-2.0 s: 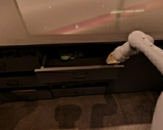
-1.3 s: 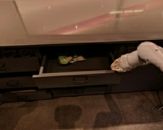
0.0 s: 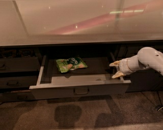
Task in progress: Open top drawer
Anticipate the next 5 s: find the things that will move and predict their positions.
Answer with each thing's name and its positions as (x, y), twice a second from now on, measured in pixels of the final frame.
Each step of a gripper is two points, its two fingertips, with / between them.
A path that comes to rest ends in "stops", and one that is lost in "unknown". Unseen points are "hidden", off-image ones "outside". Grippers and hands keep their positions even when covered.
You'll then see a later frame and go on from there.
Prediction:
dark gray drawer: (80, 73) (80, 75) (80, 76) (80, 77) (80, 78) (81, 80) (81, 83) (81, 83) (81, 84) stops
green snack bag: (71, 64) (71, 66) (71, 67) (71, 68) (71, 69) (72, 72) (72, 75) (72, 76) (72, 77) stops
robot gripper: (110, 65)/(112, 77) (110, 60)/(114, 82) (110, 60)/(115, 84) (110, 61)/(115, 86) (110, 62)/(115, 87) (109, 67)/(114, 92) (109, 68)/(115, 96) (108, 70)/(115, 98) (108, 71)/(115, 99) (107, 72)/(115, 100) (108, 68)/(115, 97)

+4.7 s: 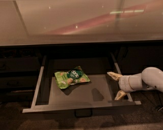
dark gray drawer: (81, 85) (81, 85) (81, 85) (81, 85) (81, 85) (81, 85) (81, 85) (81, 85) (81, 85) (81, 87) (82, 93)
green snack bag: (72, 78) (72, 78) (72, 78) (72, 78) (72, 78) (72, 78) (72, 78) (72, 78) (72, 78) (72, 81) (72, 89)
robot gripper: (107, 73)/(115, 100) (109, 66)/(115, 96) (109, 65)/(114, 95) (109, 66)/(113, 97) (108, 68)/(111, 98) (106, 67)/(110, 97) (106, 67)/(111, 96) (107, 68)/(110, 98) (108, 70)/(110, 99) (110, 74)/(112, 104) (112, 83)/(116, 116)

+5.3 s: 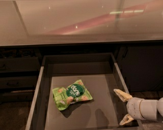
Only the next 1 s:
robot gripper: (114, 90)/(120, 125) (114, 88)/(119, 123) (114, 83)/(119, 117)

